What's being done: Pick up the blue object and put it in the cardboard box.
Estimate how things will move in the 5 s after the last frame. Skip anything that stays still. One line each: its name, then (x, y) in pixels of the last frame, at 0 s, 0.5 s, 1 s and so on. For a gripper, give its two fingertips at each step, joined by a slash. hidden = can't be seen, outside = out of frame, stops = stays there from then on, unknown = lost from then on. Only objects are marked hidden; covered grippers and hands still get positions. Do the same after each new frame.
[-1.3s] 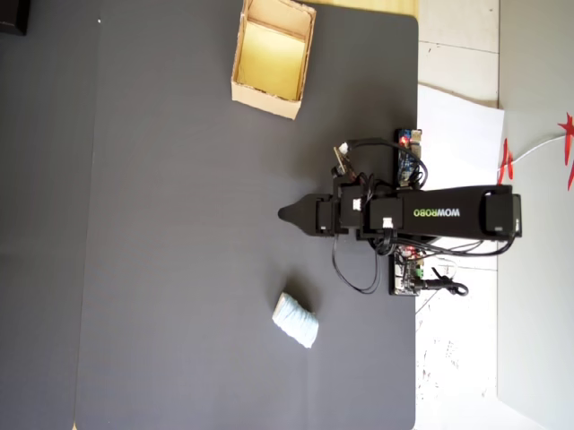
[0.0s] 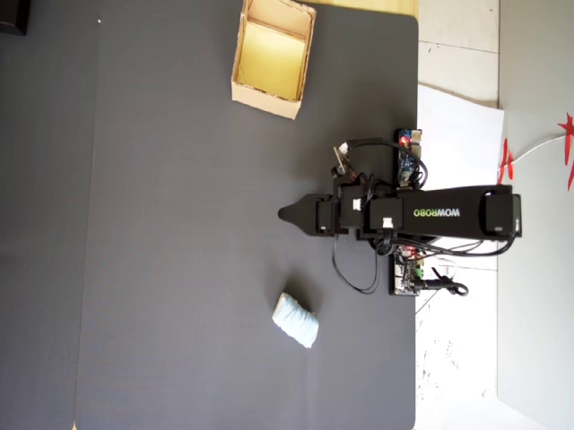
light blue yarn spool: (295, 320) (295, 320) (295, 320) (295, 320) (295, 320) (295, 320) (294, 323) (291, 327) (286, 313) (271, 275) (255, 207)
black robot gripper: (279, 214)/(283, 215) (279, 215)/(283, 216) (282, 237)/(286, 237) (286, 273)/(293, 270) (288, 296)/(299, 289) (290, 318)/(306, 307) (287, 332)/(304, 317) (280, 338)/(297, 322) (273, 323)/(288, 311) (257, 277)/(272, 274) (243, 198)/(256, 205)

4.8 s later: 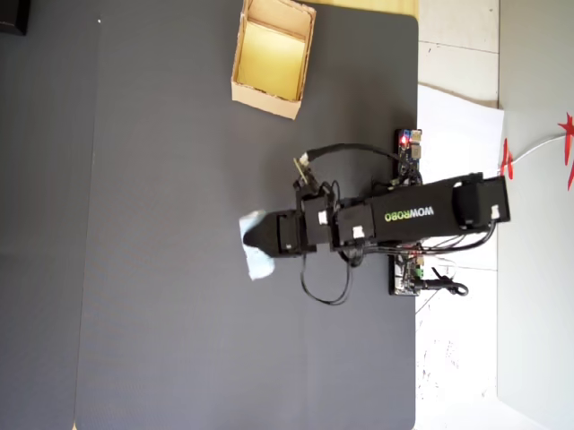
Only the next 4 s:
light blue yarn spool: (257, 245) (252, 164) (262, 108) (272, 52) (277, 76) stops
black robot gripper: (244, 240)/(258, 243) (242, 150)/(254, 162) (258, 92)/(266, 115) (274, 33)/(279, 68) (269, 48)/(273, 82) (250, 146)/(259, 163) (269, 191)/(275, 196) (278, 208)/(282, 209) (280, 207)/(283, 208)

